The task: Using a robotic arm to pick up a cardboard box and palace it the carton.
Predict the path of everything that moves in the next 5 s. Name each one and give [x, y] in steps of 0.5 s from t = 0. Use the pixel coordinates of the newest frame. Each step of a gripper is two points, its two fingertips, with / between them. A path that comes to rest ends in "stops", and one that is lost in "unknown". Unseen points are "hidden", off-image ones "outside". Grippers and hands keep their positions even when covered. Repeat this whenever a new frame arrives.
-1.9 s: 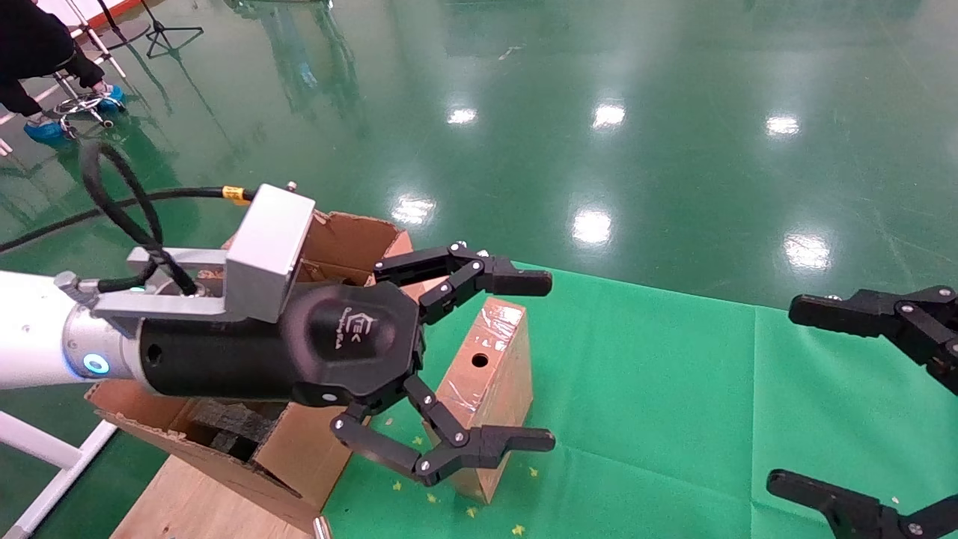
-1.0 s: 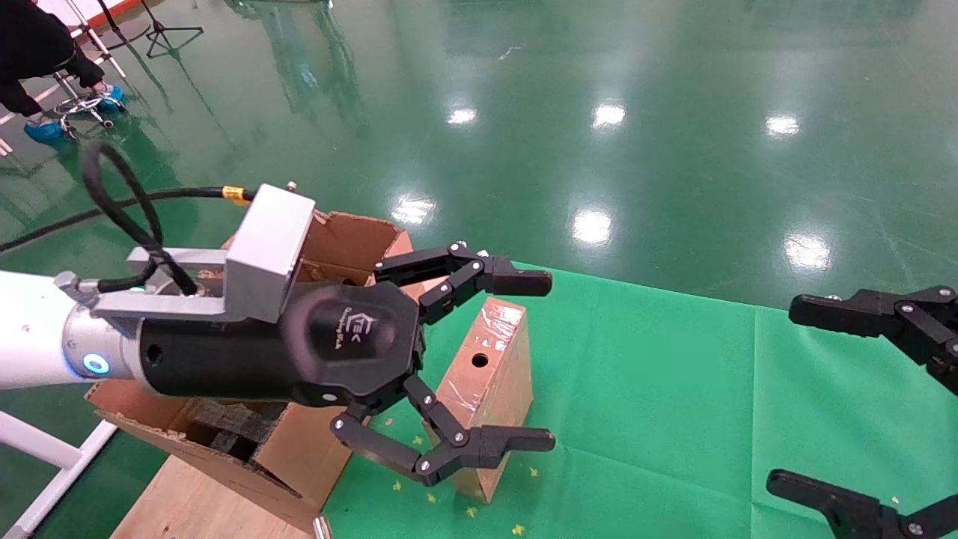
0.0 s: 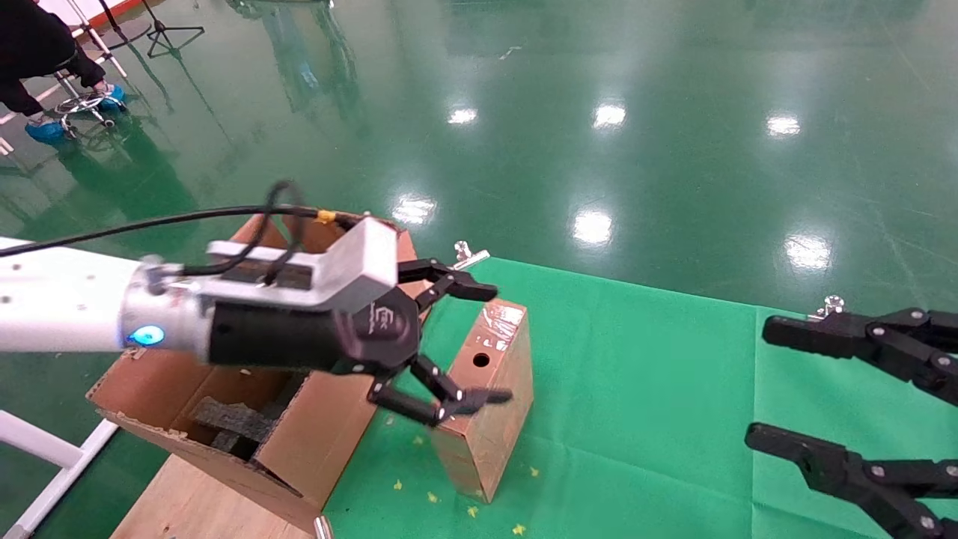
small cardboard box: [482, 398] [482, 398] [482, 398] [483, 398] [484, 398] [482, 400] [461, 335] [404, 248] [337, 280] [271, 313] [232, 336]
robot's left gripper: [501, 364]/[486, 291] [500, 337]/[470, 286] [514, 375]/[484, 324] [518, 394]/[490, 340] [518, 395]/[490, 341] [518, 389]/[496, 346] [497, 310]/[483, 289] [347, 146]/[334, 132] [239, 222]/[226, 213] [226, 270]/[214, 263] [245, 314]/[235, 308]
robot's right gripper: [922, 515]/[931, 398] [908, 468]/[912, 428] [907, 452]/[908, 442] [907, 452]/[908, 442] [907, 460]/[910, 434] [915, 496]/[923, 408] outside/[952, 382] outside stops

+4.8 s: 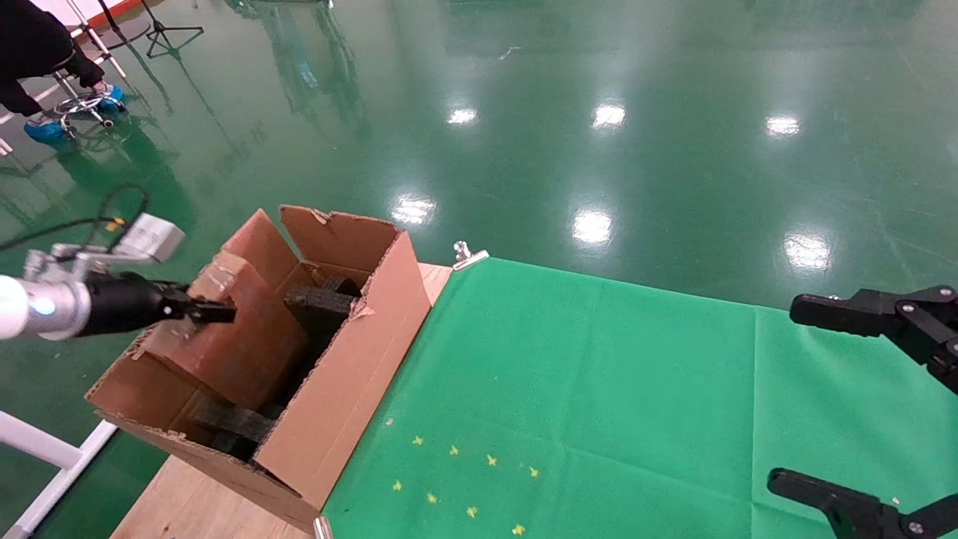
small cardboard box: [230, 332] [235, 341] [240, 349] [253, 355] [267, 376] [280, 400] stops
robot's left gripper: [239, 300]/[228, 294] [250, 324]/[239, 318] [252, 326]/[238, 320] [264, 314]/[239, 302] [301, 257]/[265, 234] [319, 258]/[282, 230] [389, 272]/[358, 236] [453, 297]/[429, 245] [503, 338]/[488, 260] [534, 422]/[535, 292] [536, 439]/[540, 298]

